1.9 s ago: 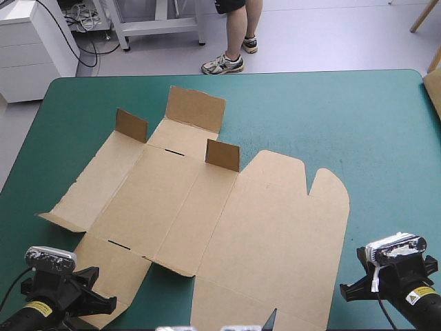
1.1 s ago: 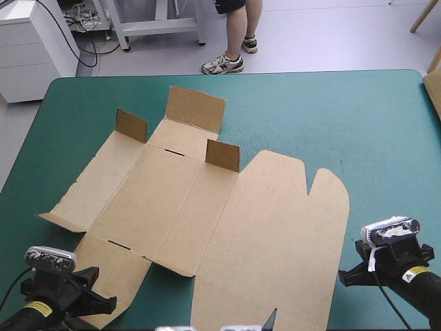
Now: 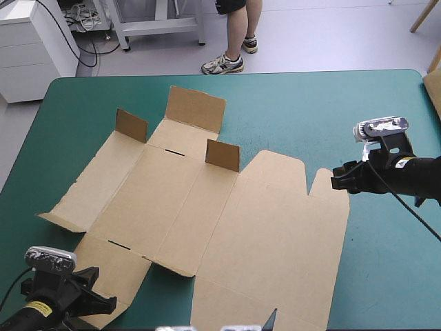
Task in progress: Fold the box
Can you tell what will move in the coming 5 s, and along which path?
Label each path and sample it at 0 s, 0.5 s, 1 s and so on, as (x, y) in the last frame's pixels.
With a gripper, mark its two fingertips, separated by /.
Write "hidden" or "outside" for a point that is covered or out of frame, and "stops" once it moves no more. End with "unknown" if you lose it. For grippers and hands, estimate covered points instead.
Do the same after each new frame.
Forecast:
brown cardboard box: (205, 219) (205, 219) (205, 219) (205, 219) (205, 219) (205, 219) (205, 219) (205, 219) (197, 210) (195, 219) (196, 222)
right gripper: (344, 174)/(348, 164) (345, 189)/(343, 162) (332, 151)/(329, 126) (283, 145)/(275, 126) (249, 146)/(241, 132) (233, 158)/(231, 146) (227, 166)/(228, 161) (227, 166)/(228, 162) (217, 151)/(217, 146) (205, 161)/(205, 157) (205, 164)/(205, 159)

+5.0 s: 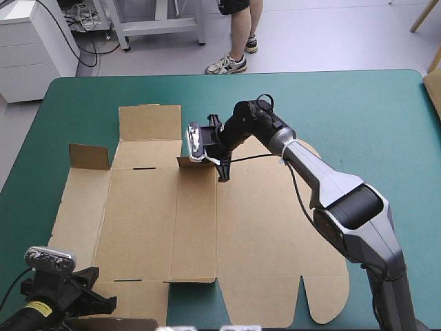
left gripper: (90, 269)/(96, 272) (90, 269)/(96, 272) (90, 269)/(96, 272) (90, 269)/(96, 272) (90, 268)/(96, 271) (91, 218)/(96, 220) (69, 176)/(75, 178) (19, 175)/(22, 179) (4, 191)/(6, 199) (16, 182)/(21, 197) (32, 200)/(39, 216)
right gripper: (205, 164)/(205, 160) (203, 165)/(203, 147) (267, 129)/(263, 122) (365, 113)/(367, 106) (391, 202)/(394, 196) (384, 228)/(388, 223) (379, 245)/(383, 240) (377, 244)/(381, 239) stops

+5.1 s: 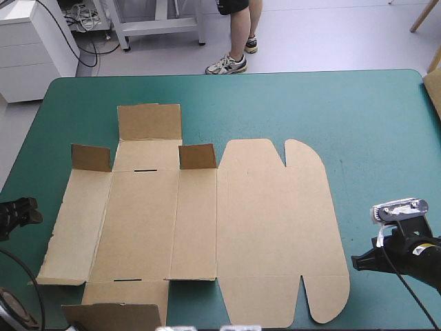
brown cardboard box: (196, 223) (196, 223) (196, 223) (196, 223) (197, 223) (197, 223) (198, 223) (198, 223) (201, 217) (219, 212) (236, 217)
left gripper: (35, 203)/(41, 219) (47, 222)/(54, 236) (57, 234)/(68, 240) (62, 232)/(75, 234) (77, 233)/(94, 231) (82, 234)/(92, 233) (85, 235)/(90, 234) (85, 235)/(90, 234) (85, 195)/(90, 196) (116, 160)/(120, 163) (159, 149)/(163, 154)

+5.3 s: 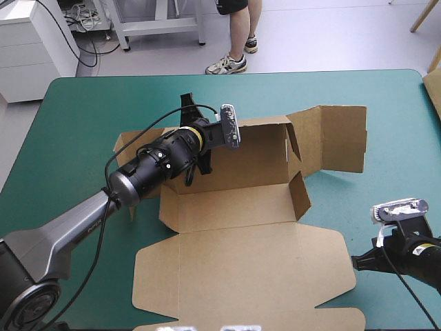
brown cardboard box: (247, 220) (256, 225) (258, 228) (263, 232) (263, 233) (263, 233) (263, 233) (263, 233) (263, 233) (260, 233) (257, 234)
left gripper: (189, 143)/(192, 149) (208, 139)/(209, 144) (219, 139)/(220, 146) (237, 144)/(237, 150) stops
right gripper: (373, 243)/(378, 239) (373, 246)/(377, 241) (371, 247)/(376, 242) (371, 247)/(376, 242) (371, 247)/(376, 242) (368, 254)/(368, 240) (364, 241)/(360, 215) (366, 183)/(363, 157) (367, 127)/(366, 102) (361, 145)/(360, 122) (354, 164)/(353, 142)

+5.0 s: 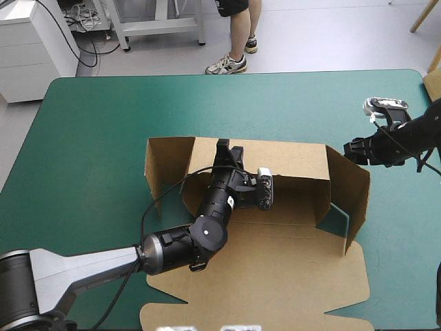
brown cardboard box: (257, 234) (252, 234) (248, 234) (244, 234) (245, 234) (248, 231) stops
left gripper: (238, 148)/(238, 152) (237, 148)/(237, 153) (237, 148)/(237, 153) (237, 148)/(237, 153) (236, 148)/(236, 153) (234, 146)/(234, 152) (232, 146)/(232, 151) (228, 145)/(228, 150) (225, 143)/(226, 152) (228, 143)/(227, 166) (238, 147)/(233, 195)
right gripper: (355, 162)/(354, 140) (343, 193)/(337, 176) (333, 222)/(321, 208) (331, 233)/(316, 218) (325, 225)/(313, 210) (310, 216)/(305, 199) (302, 209)/(302, 190) (301, 200)/(304, 185) (298, 191)/(305, 182) stops

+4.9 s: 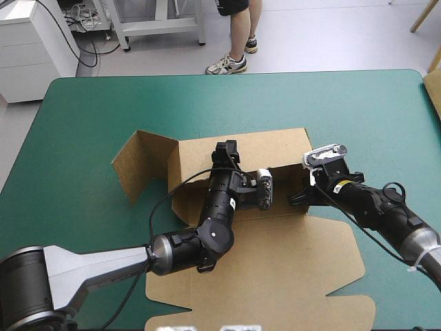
brown cardboard box: (245, 227) (252, 230) (257, 230) (258, 237) (260, 228) (267, 232) stops
left gripper: (232, 141)/(227, 186) (214, 140)/(223, 171) (166, 122)/(201, 118) (78, 104)/(129, 119) (37, 129)/(74, 134) (40, 148)/(66, 156) (44, 155)/(64, 162) (38, 163)/(49, 170) (43, 164)/(53, 172) (46, 166)/(56, 174) (52, 166)/(61, 172)
right gripper: (299, 191)/(305, 182) (302, 188)/(309, 182) (304, 186)/(311, 182) (308, 190)/(315, 188) (301, 170)/(308, 168) (293, 162)/(302, 159) (290, 145)/(313, 141) (297, 148)/(318, 142) (289, 164)/(298, 160) (290, 163)/(297, 159) (289, 159)/(296, 156)

